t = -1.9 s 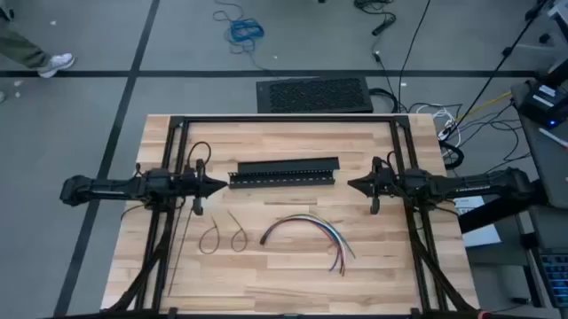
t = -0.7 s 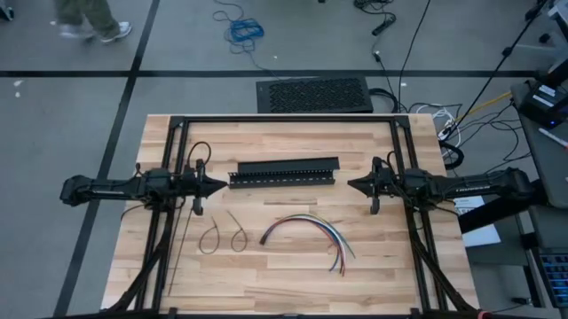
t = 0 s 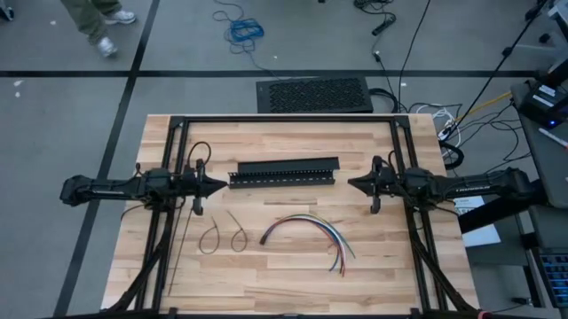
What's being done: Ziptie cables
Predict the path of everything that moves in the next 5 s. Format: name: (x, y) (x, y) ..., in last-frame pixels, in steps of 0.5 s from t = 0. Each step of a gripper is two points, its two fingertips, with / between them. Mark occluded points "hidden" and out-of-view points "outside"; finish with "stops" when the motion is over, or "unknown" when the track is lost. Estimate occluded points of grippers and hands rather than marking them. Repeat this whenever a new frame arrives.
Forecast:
robot's left gripper: (228, 186)/(228, 186) (226, 175)/(226, 175) (226, 173)/(226, 173) (231, 182)/(231, 182) (241, 199)/(241, 200) (238, 212)/(238, 213) (233, 212)/(233, 212) (227, 210)/(227, 210) (227, 211)/(227, 211) (227, 210)/(227, 210) (231, 208)/(231, 208)
robot's right gripper: (348, 181)/(348, 181) (347, 187)/(347, 187) (345, 188)/(345, 188) (322, 197)/(321, 193) (284, 214)/(283, 207) (273, 226)/(271, 220) (244, 219)/(244, 212) (237, 226)/(239, 219) (241, 222)/(242, 218) stops

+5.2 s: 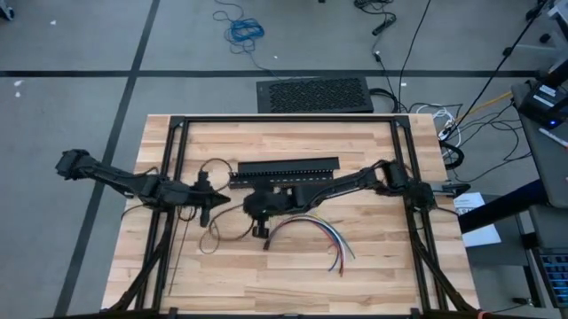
looped black zip tie: hidden (268, 203) (268, 203) (263, 200) (260, 200) (259, 200) (256, 213) (256, 224) (260, 224) (264, 222) (267, 220)
robot's left gripper: (230, 199)/(231, 200) (228, 189)/(228, 190) (232, 183)/(232, 184) (241, 179)/(242, 189) (247, 180)/(248, 188) (248, 184)/(248, 184) (250, 204)/(250, 204) (252, 211)/(252, 211) (254, 208)/(254, 208) (254, 203)/(254, 203) (261, 199)/(261, 199)
robot's right gripper: (246, 211)/(246, 211) (257, 189)/(257, 189) (257, 190)/(257, 190) (255, 187)/(255, 187) (250, 186)/(250, 186) (250, 187)/(250, 187) (278, 206)/(278, 196) (279, 233)/(275, 225) (278, 225)/(278, 224) (281, 208)/(281, 207) (267, 212)/(267, 211)

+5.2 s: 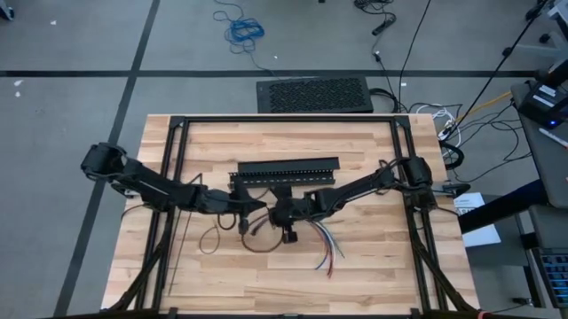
robot's left gripper: (267, 205)/(267, 205) (268, 206)/(268, 206) (268, 213)/(268, 213) (268, 213)/(268, 213) (265, 216)/(265, 217) (259, 214)/(259, 216) (255, 223)/(255, 225) (264, 216)/(262, 229) (273, 226)/(268, 236) (273, 228)/(270, 234) (272, 230)/(272, 230)
robot's right gripper: (270, 218)/(270, 216) (277, 209)/(278, 199) (268, 216)/(267, 209) (264, 217)/(264, 214) (264, 213)/(264, 213) (266, 212)/(266, 212) (262, 224)/(262, 224) (264, 230)/(264, 230) stops

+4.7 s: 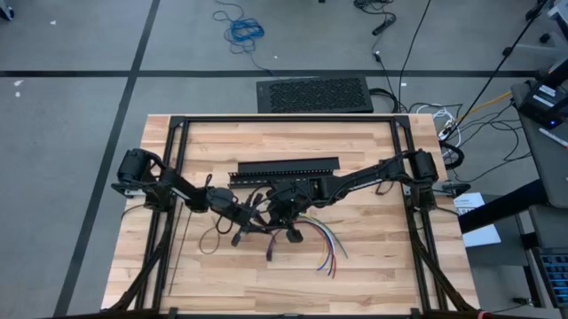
multicolored wire bundle: (311, 237) (311, 236) (311, 236) (311, 238) (310, 242) (310, 242) (310, 242) (310, 242) (308, 240) (302, 236) (297, 231)
robot's left gripper: (272, 229)/(271, 232) (273, 231)/(273, 231) (273, 238)/(273, 238) (271, 242)/(271, 242) (266, 242)/(264, 245) (263, 216)/(262, 221) (259, 215)/(258, 220) (250, 227)/(250, 233) (234, 233)/(234, 236) (225, 235)/(225, 237) (212, 243)/(211, 245)
robot's right gripper: (266, 231)/(266, 231) (263, 225)/(263, 225) (262, 211)/(262, 211) (262, 206)/(262, 206) (281, 202)/(281, 198) (303, 215)/(302, 202) (308, 221)/(308, 209) (288, 251)/(284, 239) (260, 238)/(258, 233) (254, 232)/(253, 224) (228, 230)/(229, 222)

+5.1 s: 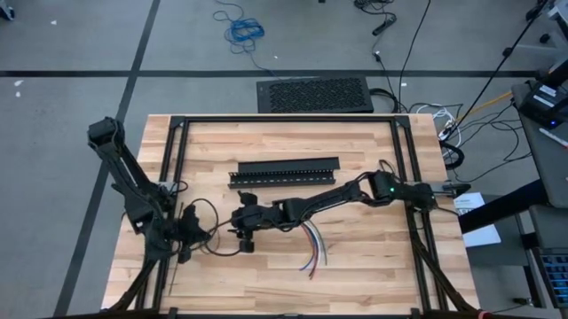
looped black zip tie: (210, 238) (210, 238) (210, 238) (211, 238) (212, 238) hidden hidden hidden hidden hidden (243, 243)
robot's left gripper: (211, 238)/(211, 240) (218, 231)/(217, 235) (219, 231)/(218, 235) (217, 237)/(217, 237) (229, 235)/(229, 235) (241, 235)/(241, 235) (247, 240)/(247, 240) (249, 240)/(249, 240) (249, 243)/(249, 243) (230, 237)/(230, 239) (226, 231)/(226, 234)
robot's right gripper: (227, 229)/(228, 221) (239, 230)/(239, 223) (244, 231)/(244, 223) (245, 230)/(245, 222) (248, 228)/(247, 222) (248, 242)/(248, 233) (249, 243)/(249, 235) (251, 243)/(251, 239) (253, 241)/(253, 241) (252, 238)/(252, 238) (245, 232)/(245, 232)

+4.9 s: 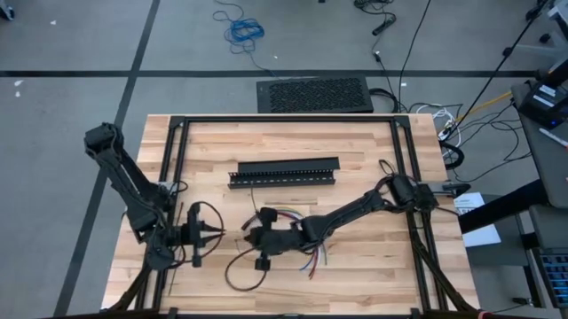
looped black zip tie: (254, 202) (254, 202) (254, 202) (254, 202) (254, 202) (254, 203) (256, 206) (256, 208) (252, 214) (250, 213) (244, 213)
looped black zip tie: (240, 245) (256, 235) (272, 225) (291, 233) (310, 242) (327, 250) (332, 254) (331, 251) (325, 249) (321, 249) (326, 238)
robot's left gripper: (226, 232)/(226, 235) (231, 223)/(231, 225) (248, 215)/(248, 222) (274, 229)/(272, 235) (292, 208)/(288, 220) (303, 211)/(298, 223) (306, 221)/(300, 230) (304, 222)/(304, 222) (304, 202)/(304, 202) (300, 203)/(299, 204) (289, 199)/(287, 207)
robot's right gripper: (244, 236)/(244, 236) (255, 223)/(255, 223) (274, 213)/(274, 213) (308, 224)/(308, 224) (328, 240)/(328, 240) (333, 245)/(333, 245) (337, 252)/(337, 252) (340, 248)/(340, 248) (331, 243)/(331, 243) (327, 241)/(327, 241) (337, 234)/(337, 234)

